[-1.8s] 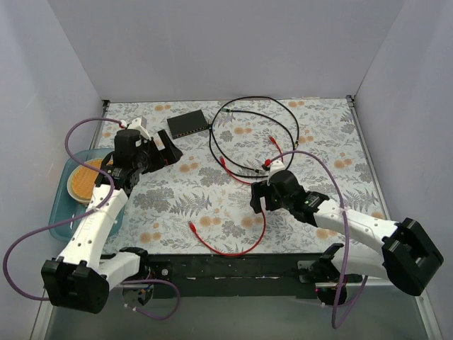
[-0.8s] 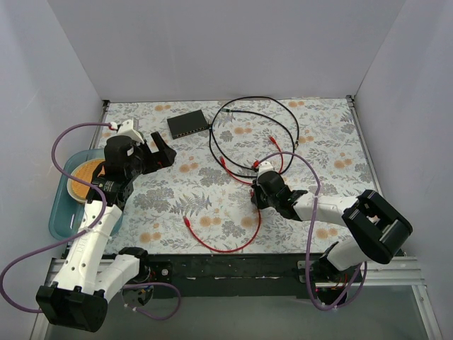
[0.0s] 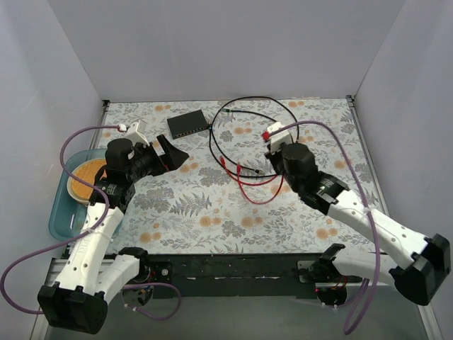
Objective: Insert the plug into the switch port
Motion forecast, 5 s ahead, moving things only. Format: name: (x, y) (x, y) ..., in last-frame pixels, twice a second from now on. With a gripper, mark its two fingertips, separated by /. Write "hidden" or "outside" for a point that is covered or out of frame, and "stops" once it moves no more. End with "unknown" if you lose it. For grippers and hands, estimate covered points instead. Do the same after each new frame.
red patch cable: (269, 200) (244, 256) (241, 256) (238, 253) (235, 249) (235, 245) (236, 244) (235, 245) (237, 239) (253, 199) (265, 179)
robot's left gripper: (168, 159)/(188, 154) (205, 175)/(213, 174) (218, 185)/(228, 184) (226, 185)/(229, 184) (227, 181)/(229, 181) (229, 178)/(230, 178) (229, 179)/(231, 178) (230, 179)/(231, 179) (228, 180)/(231, 179) (200, 163)/(224, 159) (183, 112)/(206, 105)
robot's right gripper: (274, 150)/(274, 150) (233, 194)/(233, 194) (229, 194)/(229, 194) (228, 191)/(228, 191) (231, 192)/(241, 181) (230, 190)/(234, 186) (229, 191)/(231, 187) (230, 187)/(233, 184) (231, 186)/(231, 186) (268, 139)/(268, 139) (276, 117)/(276, 117)

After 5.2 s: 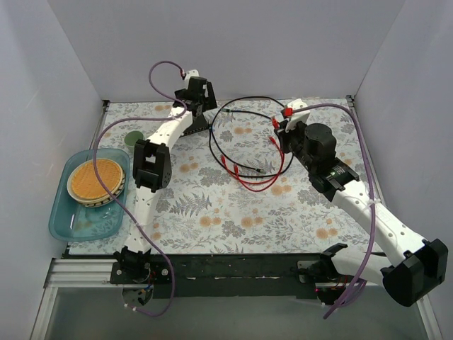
red patch cable: (265, 188) (265, 192) (264, 194) (257, 204) (249, 218) (235, 260) (221, 265) (215, 269) (212, 272) (209, 274) (205, 272)
black network switch: (188, 124) (188, 124) (188, 124) (188, 139) (188, 161) (192, 182) (188, 194) (186, 195) (185, 196) (185, 198) (185, 200)
robot's left gripper: (188, 109)/(209, 103) (182, 109)/(201, 105) (182, 112)/(201, 110) (181, 129)/(198, 125) (181, 148)/(199, 143) (184, 168)/(203, 161) (178, 181)/(200, 172) (174, 179)/(196, 170) (162, 181)/(180, 172) (159, 193)/(176, 184) (171, 192)/(185, 182)
robot's right gripper: (277, 128)/(277, 128) (276, 136)/(276, 136) (272, 138)/(272, 138) (269, 149)/(269, 149) (251, 171)/(251, 171) (234, 202)/(234, 202) (223, 210)/(223, 210) (213, 212)/(213, 212) (211, 216)/(211, 216) (208, 223)/(208, 223) (209, 221)/(209, 221)

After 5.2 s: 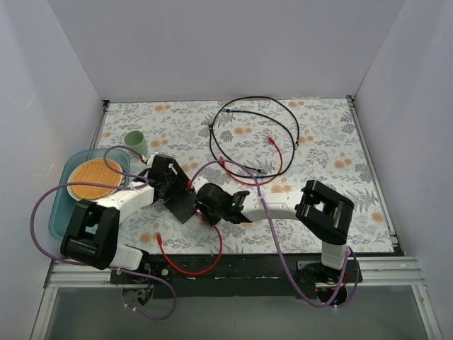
robot's left gripper: (175, 192)/(189, 182) (175, 192)/(192, 180) (174, 194)/(192, 182) (174, 193)/(193, 181) (176, 191)/(195, 180) stops

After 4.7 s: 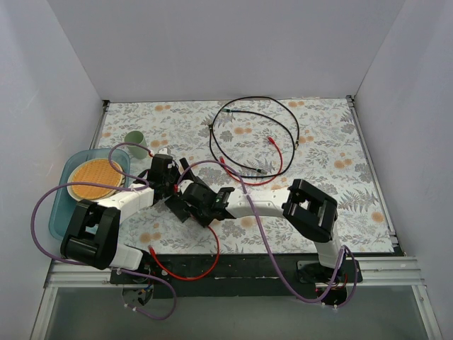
red patch cable: (201, 276) (202, 273) (202, 271) (202, 271) (205, 271) (209, 271) (210, 271) (225, 271) (236, 270) (246, 264) (254, 264)
robot's left gripper: (179, 189)/(198, 181) (178, 189)/(196, 180) (175, 191)/(193, 181) (173, 193)/(192, 182) (171, 195)/(192, 184) (172, 195)/(192, 184) (178, 189)/(198, 181) (172, 177)/(193, 168) (190, 170)/(206, 173) (204, 174)/(211, 184) (223, 184)/(225, 195)
robot's right gripper: (200, 219)/(200, 219) (202, 216)/(202, 216) (203, 215)/(203, 215) (204, 214)/(204, 214) (204, 215)/(204, 215) (211, 217)/(211, 217) (210, 217)/(210, 217) (222, 217)/(222, 217) (224, 214)/(224, 214) (230, 207)/(230, 207) (231, 210)/(231, 210)

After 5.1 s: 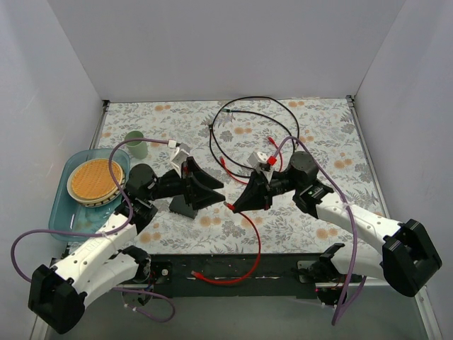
red patch cable: (256, 264) (258, 260) (264, 245) (276, 222) (273, 211) (273, 208) (272, 207) (270, 206) (267, 204) (274, 205) (282, 206)
robot's left gripper: (224, 185)/(226, 196) (234, 193)/(234, 202) (234, 178)/(235, 179) (221, 162)/(223, 161) (215, 160)/(217, 158) (212, 165)/(214, 163) (212, 165)/(214, 163) (212, 165)/(214, 163) (213, 165)/(215, 163) (205, 167)/(217, 155) (213, 165)/(223, 164)
robot's right gripper: (232, 209)/(232, 209) (233, 205)/(233, 205) (230, 199)/(229, 181) (222, 186)/(230, 173) (213, 185)/(225, 171) (217, 176)/(225, 168) (214, 177)/(222, 169) (213, 178)/(219, 172) (218, 171)/(218, 171) (225, 163)/(225, 163) (226, 184)/(226, 184)

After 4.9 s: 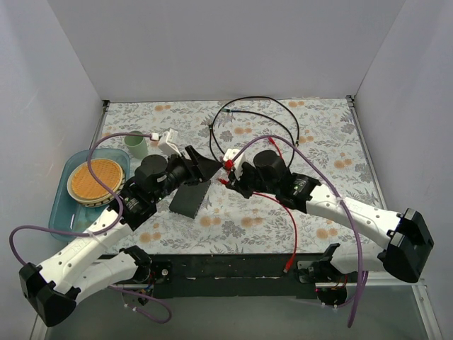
red patch cable: (282, 205) (280, 208) (282, 208) (279, 205) (268, 192) (271, 191) (273, 191) (273, 192) (268, 198) (261, 208) (257, 210)
robot's left gripper: (210, 164)/(221, 162) (220, 172)/(227, 172) (223, 175)/(228, 175) (225, 175)/(227, 175) (220, 173)/(222, 172) (220, 173)/(222, 172) (220, 172)/(221, 171) (202, 174)/(224, 164) (166, 175)/(186, 162) (168, 195)/(187, 183) (169, 195)/(187, 183)
robot's right gripper: (226, 184)/(226, 184) (226, 185)/(226, 185) (227, 185)/(227, 185) (226, 187)/(229, 181) (225, 182)/(233, 166) (220, 183)/(226, 170) (221, 182)/(223, 178) (222, 181)/(222, 181) (221, 194)/(221, 194) (213, 214)/(213, 214) (208, 212)/(208, 212)

